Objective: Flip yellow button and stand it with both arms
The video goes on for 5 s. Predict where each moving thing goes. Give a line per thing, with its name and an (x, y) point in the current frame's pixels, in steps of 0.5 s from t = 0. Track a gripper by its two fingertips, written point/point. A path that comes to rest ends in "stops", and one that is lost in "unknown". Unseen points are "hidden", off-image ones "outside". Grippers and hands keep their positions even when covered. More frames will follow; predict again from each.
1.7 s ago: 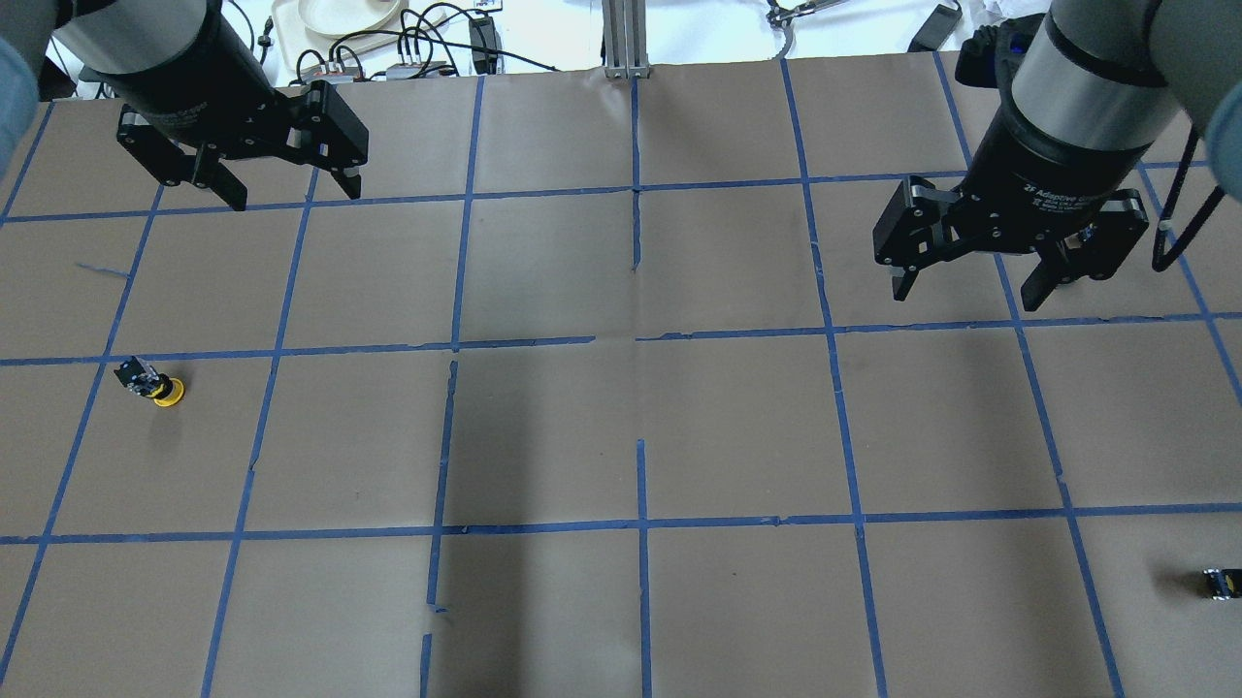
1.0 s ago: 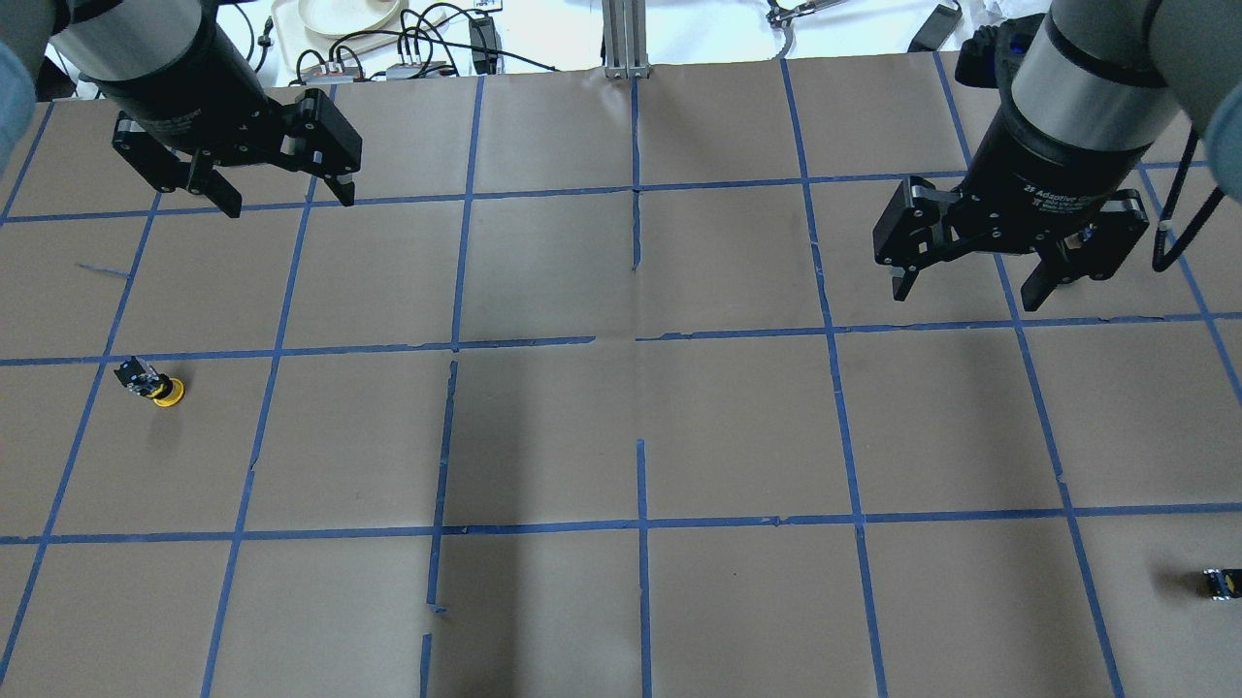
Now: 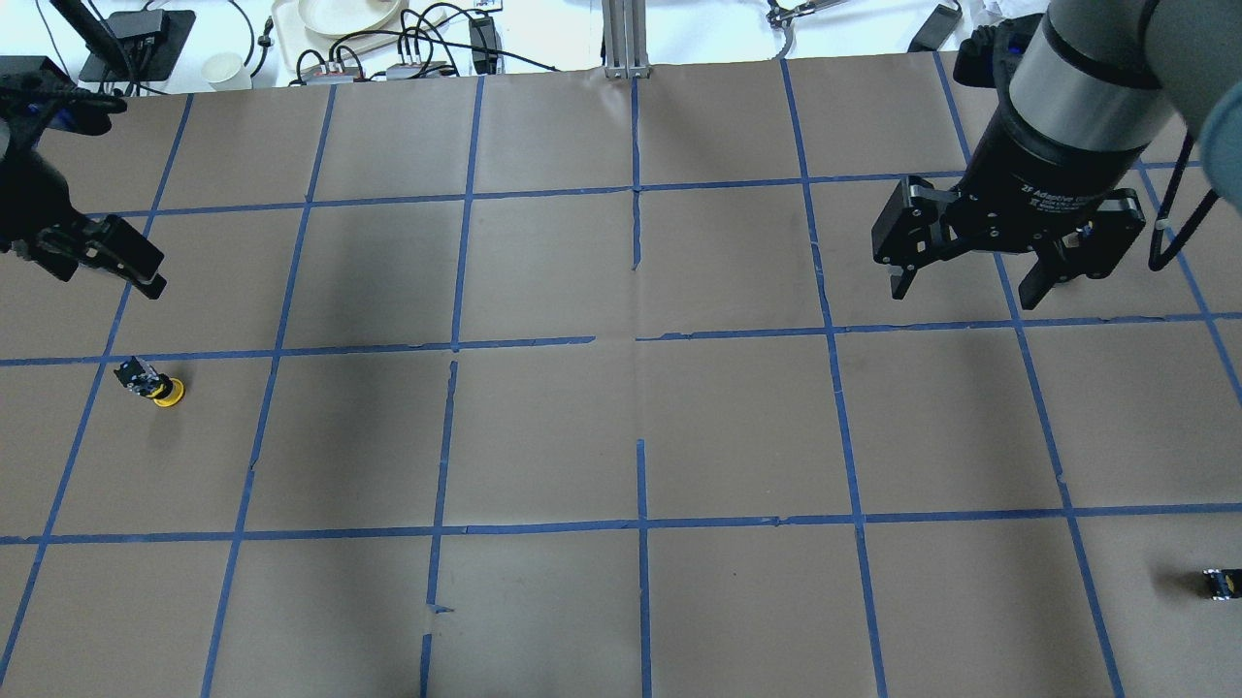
robot's left gripper: (74, 272)/(158, 288) (58, 321)/(133, 344) (49, 341)/(117, 362) (58, 335)/(109, 364) (91, 348)/(133, 380) (104, 352)/(145, 384) (111, 354)/(150, 387) (109, 362)/(147, 395) (120, 364)/(157, 397) (125, 368)/(153, 395) (126, 361)/(144, 378)
robot's right gripper: (906, 289)/(1024, 297) (906, 289)/(1024, 297) (905, 292)/(1023, 300) (910, 290)/(1029, 298) (913, 290)/(1032, 297) (914, 290)/(1033, 297) (918, 272)/(1036, 280) (916, 274)/(1035, 284) (911, 305)/(1032, 317) (916, 309)/(1040, 321) (934, 342)/(1065, 355)

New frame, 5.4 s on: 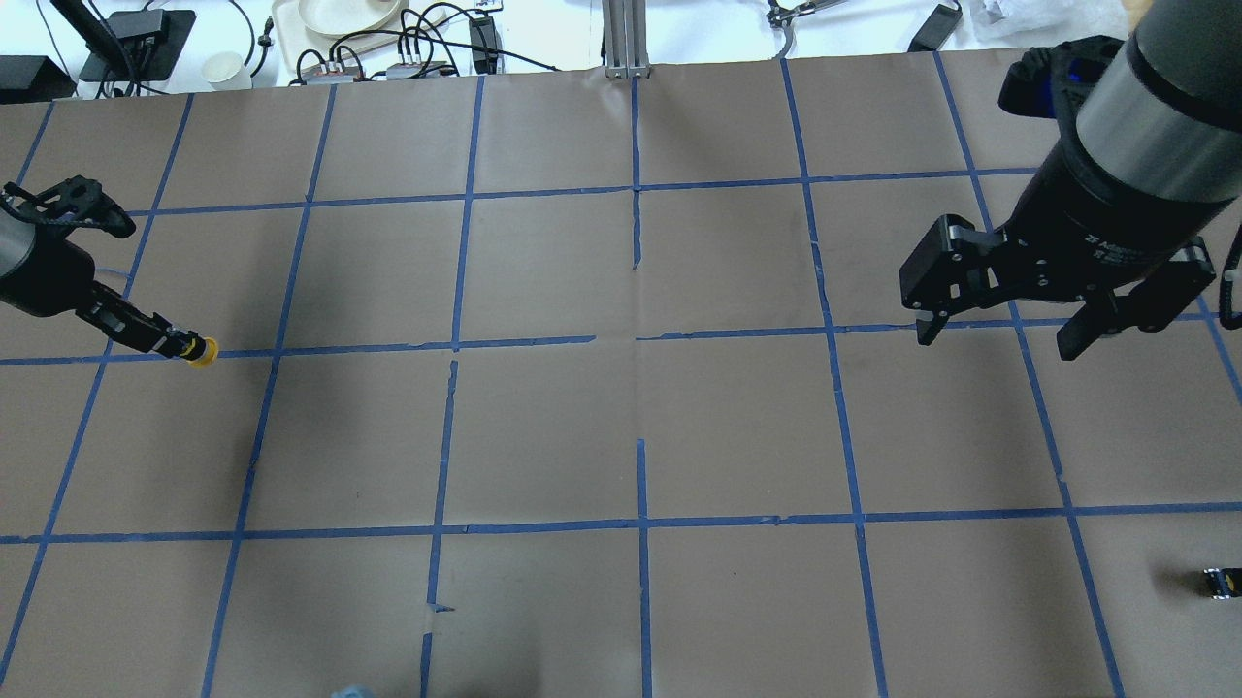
yellow push button: (184, 345) (312, 284) (455, 203) (591, 138) (641, 108) (642, 103) (642, 103) (642, 103) (637, 98) (637, 96) (645, 89)
robot's left gripper: (156, 335)/(173, 350) (300, 297)/(312, 297) (445, 217)/(445, 191) (589, 159)/(587, 120) (627, 135)/(625, 92) (625, 131)/(623, 87) (626, 131)/(623, 87) (625, 131)/(622, 87) (620, 127)/(617, 83) (620, 123)/(617, 78) (608, 144)/(598, 42)
robot's right gripper: (934, 333)/(1065, 345) (898, 240)/(1016, 254) (791, 123)/(880, 187) outside/(783, 99) outside/(749, 92) (681, 13)/(718, 138) (670, 24)/(707, 149) (667, 48)/(703, 162) (664, 62)/(692, 153) (664, 81)/(682, 138) (669, 79)/(686, 135)

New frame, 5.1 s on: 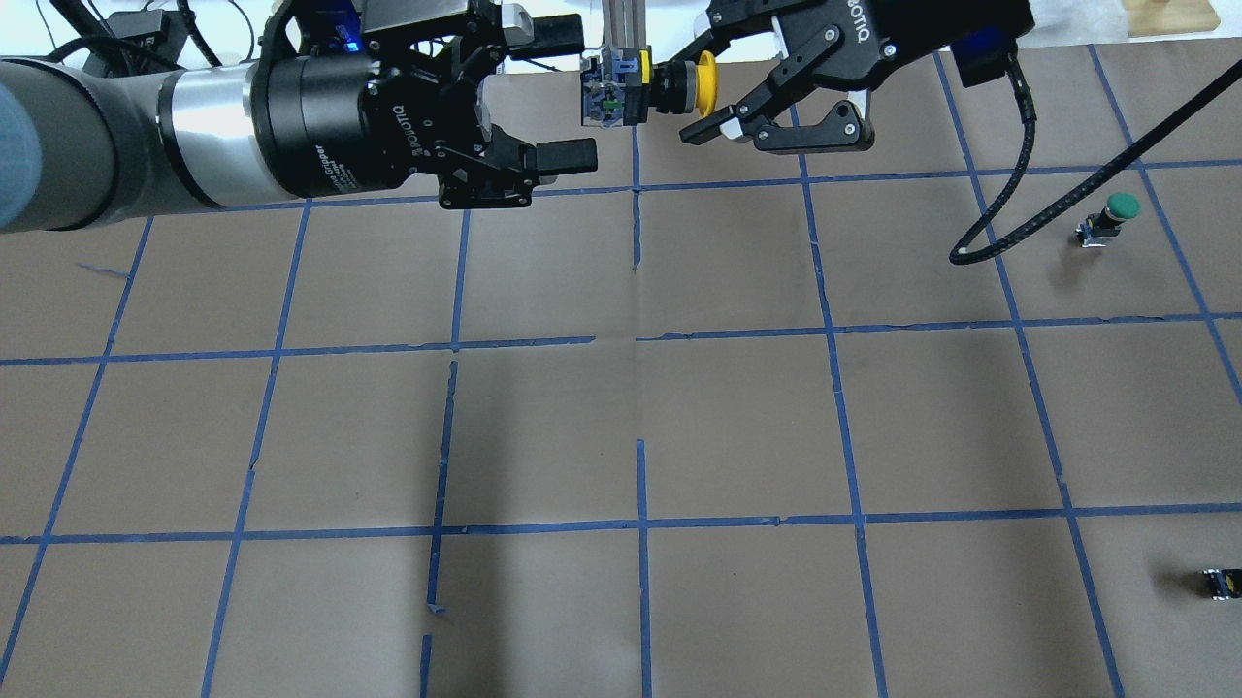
yellow push button: (646, 87) (755, 134) (926, 218) (998, 254) (1067, 288) (1135, 322) (1146, 339) (1148, 353) stops
robot's left gripper: (604, 146)/(593, 37) (516, 147)/(503, 46) (403, 184)/(407, 114) (314, 216)/(361, 177) (209, 215)/(283, 189) (143, 202)/(235, 185) (196, 194)/(294, 179) (292, 200)/(391, 189) stops
robot's right gripper: (672, 78)/(689, 134) (759, 108)/(783, 157) (922, 184)/(959, 211) (1028, 255)/(1063, 256) (1092, 278)/(1120, 263) (1123, 310)/(1145, 286) (1133, 332)/(1146, 303) (1135, 351)/(1145, 323) (1147, 362)/(1155, 332) (1148, 374)/(1163, 326) (1165, 372)/(1198, 311)

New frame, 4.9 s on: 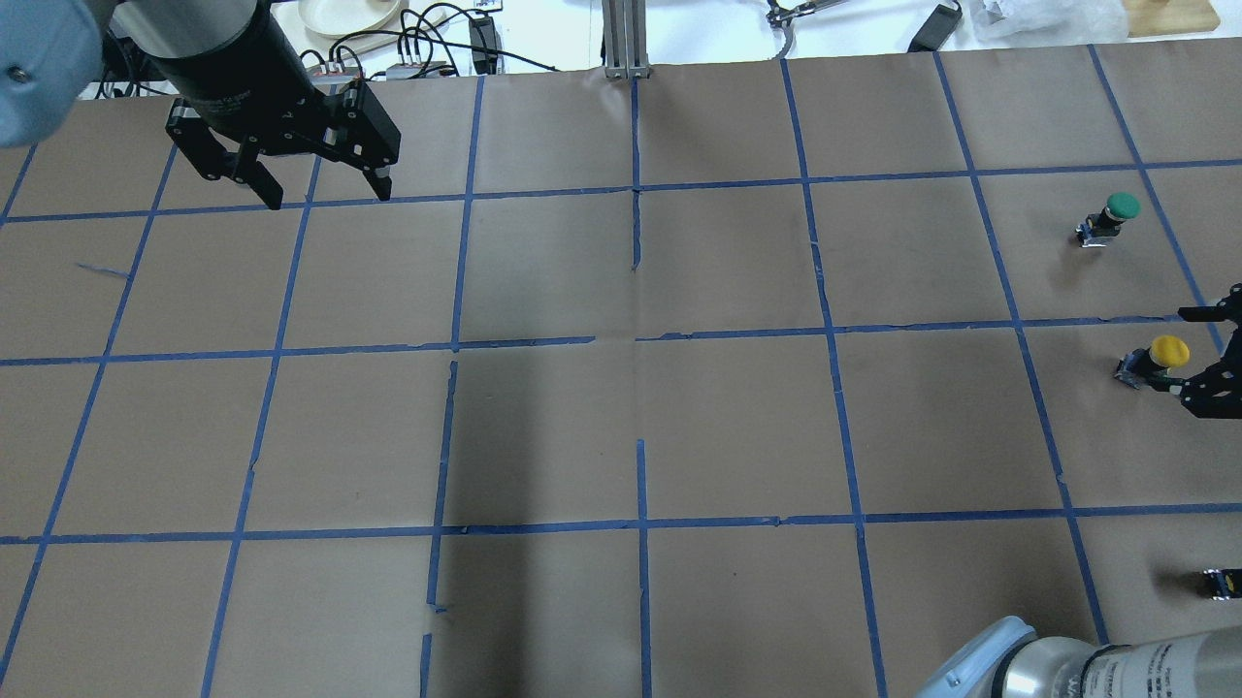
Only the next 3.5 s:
robot's right gripper: (1160, 375)/(1190, 313) (1209, 338)/outside (1196, 282)/outside (1059, 232)/(1164, 258) (904, 238)/(1018, 270) (879, 262)/(997, 283) stops

